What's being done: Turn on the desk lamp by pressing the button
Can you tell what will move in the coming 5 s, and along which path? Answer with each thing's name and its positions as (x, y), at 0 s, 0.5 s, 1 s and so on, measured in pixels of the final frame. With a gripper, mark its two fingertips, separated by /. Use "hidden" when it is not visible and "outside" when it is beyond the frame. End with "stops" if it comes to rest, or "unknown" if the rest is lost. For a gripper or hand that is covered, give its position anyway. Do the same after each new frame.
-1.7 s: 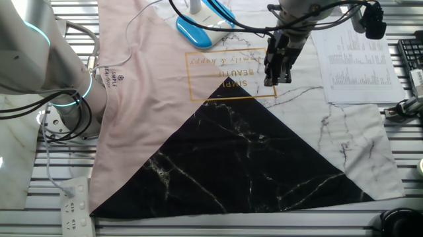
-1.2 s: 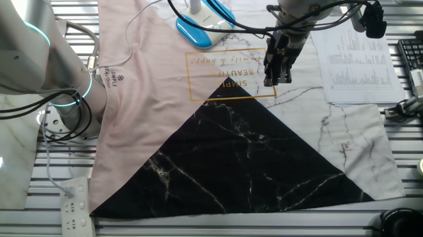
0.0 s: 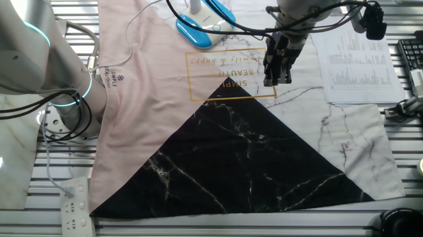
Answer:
gripper: (267, 83)/(267, 83) (268, 83)/(268, 83) (268, 83)/(268, 83) (273, 72)/(273, 72) (280, 61)/(280, 61) (280, 59)/(280, 59) (280, 58)/(280, 58) stops

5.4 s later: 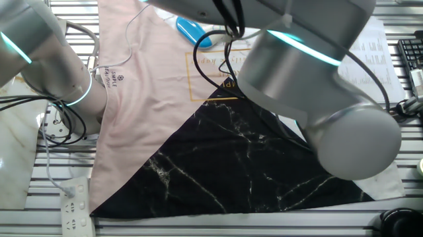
gripper: (279, 56)/(279, 56) (279, 56)/(279, 56) (279, 56)/(279, 56) (280, 57)/(280, 57) (279, 57)/(279, 57) (279, 57)/(279, 57) (278, 50)/(278, 50) (271, 33)/(271, 33) (267, 12)/(267, 12) (266, 9)/(266, 9) (263, 24)/(263, 24)

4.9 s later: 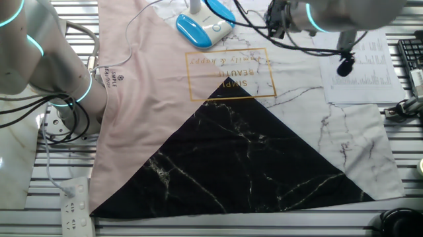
gripper: (264, 20)/(264, 20) (261, 31)/(261, 31) (266, 35)/(266, 35) (277, 46)/(277, 46) (274, 45)/(274, 45) (259, 31)/(259, 31) (255, 27)/(255, 27) (253, 25)/(253, 25) stops

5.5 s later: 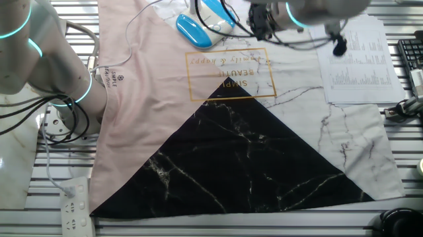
gripper: (247, 22)/(247, 22) (239, 12)/(239, 12) (229, 13)/(229, 13) (225, 18)/(225, 18) (224, 18)/(224, 18) (223, 20)/(223, 20) (220, 21)/(220, 21) (220, 24)/(220, 24) (218, 28)/(218, 28) (216, 25)/(216, 25) (215, 25)/(215, 25)

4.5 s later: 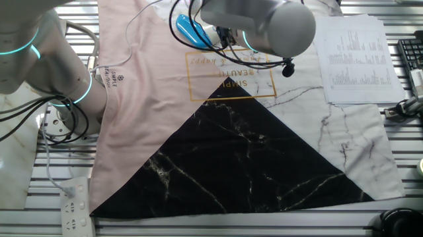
gripper: (216, 25)/(216, 25) (215, 24)/(215, 24) (214, 25)/(214, 25) (215, 25)/(215, 25) (216, 26)/(216, 26) (216, 27)/(216, 27) (217, 20)/(217, 20) (228, 19)/(228, 19) (234, 20)/(234, 20) (241, 21)/(241, 21) (241, 22)/(241, 22)

